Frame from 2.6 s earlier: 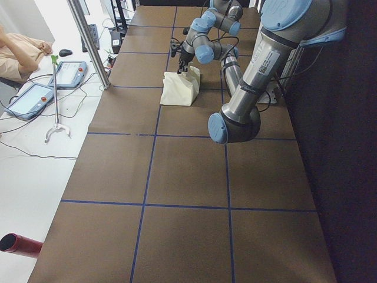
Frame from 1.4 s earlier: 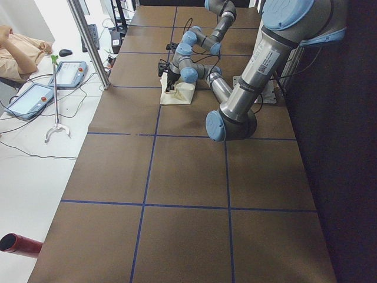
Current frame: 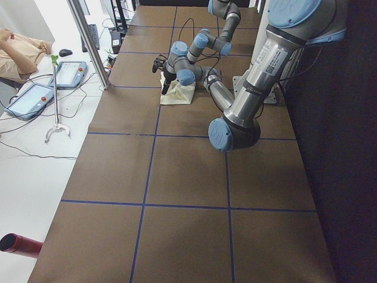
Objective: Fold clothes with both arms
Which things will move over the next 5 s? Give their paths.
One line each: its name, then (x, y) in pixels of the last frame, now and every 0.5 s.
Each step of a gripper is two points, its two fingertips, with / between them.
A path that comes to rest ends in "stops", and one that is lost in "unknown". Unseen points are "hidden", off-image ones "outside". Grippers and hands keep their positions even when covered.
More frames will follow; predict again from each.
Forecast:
robot's left gripper: (163, 94)/(167, 83) (163, 94)/(167, 83) (164, 93)/(167, 82) (165, 93)/(169, 81) (174, 95)/(179, 84) (176, 95)/(182, 85) (179, 95)/(185, 87) (183, 92)/(184, 91) (186, 95)/(186, 95) (188, 100)/(188, 99) (190, 104)/(194, 99)
robot's right gripper: (178, 81)/(181, 74) (173, 82)/(175, 74) (157, 79)/(160, 70) (144, 66)/(149, 58) (145, 63)/(149, 56) stops

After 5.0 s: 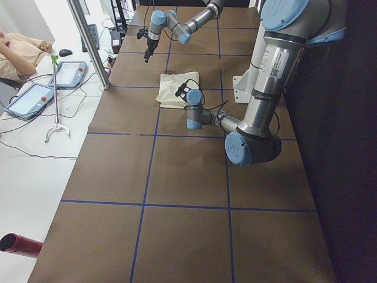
robot's left gripper: (190, 104)/(193, 99) (190, 109)/(196, 100) (192, 105)/(195, 101) (192, 104)/(193, 104) (192, 104)/(192, 104) (189, 102)/(193, 95) (187, 99)/(192, 88) (189, 98)/(192, 87) (189, 105)/(193, 92) (191, 105)/(194, 92) (177, 104)/(181, 90)

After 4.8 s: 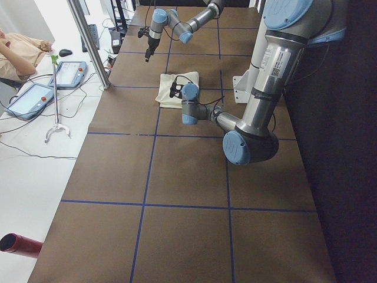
robot's left gripper: (185, 103)/(189, 89) (166, 109)/(172, 95) (162, 113)/(169, 99) (162, 114)/(169, 100) (162, 114)/(169, 101) (162, 114)/(169, 101) (162, 114)/(169, 100) (162, 114)/(169, 100) (160, 104)/(165, 90) (165, 84)/(165, 70) (168, 76)/(165, 63)
robot's right gripper: (147, 62)/(151, 56) (154, 72)/(159, 66) (162, 81)/(166, 76) (166, 80)/(169, 77) (170, 81)/(174, 78) (170, 81)/(172, 79) (168, 79)/(168, 79) (164, 76)/(164, 76) (157, 70)/(159, 67) (151, 57)/(155, 51) (152, 52)/(155, 46)

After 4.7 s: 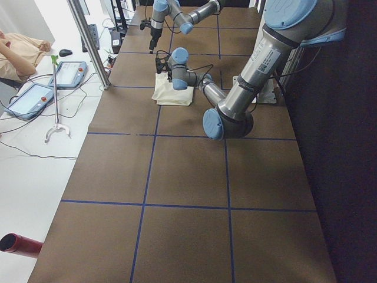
robot's left gripper: (168, 79)/(166, 65) (167, 78)/(163, 66) (166, 89)/(163, 77) (167, 94)/(164, 83) (164, 87)/(161, 75) (159, 92)/(158, 79) (164, 94)/(162, 82) (166, 97)/(164, 85) (162, 92)/(161, 80) (152, 103)/(155, 90) (134, 117)/(144, 107)
robot's right gripper: (151, 54)/(154, 48) (152, 52)/(155, 46) (152, 52)/(155, 46) (152, 52)/(155, 46) (152, 52)/(155, 46) (152, 53)/(155, 46) (152, 53)/(155, 47) (152, 53)/(156, 47) (153, 53)/(156, 47) (155, 49)/(157, 43) (159, 30)/(158, 24)

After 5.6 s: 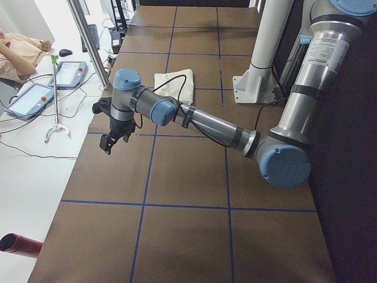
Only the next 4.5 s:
robot's left gripper: (109, 153)/(125, 142) (131, 188)/(143, 171) (150, 203)/(158, 183) (157, 209)/(164, 188) (158, 210)/(166, 189) (162, 213)/(169, 191) (162, 213)/(169, 192) (160, 211)/(167, 190) stops
robot's right gripper: (171, 3)/outside (185, 5)/outside stops

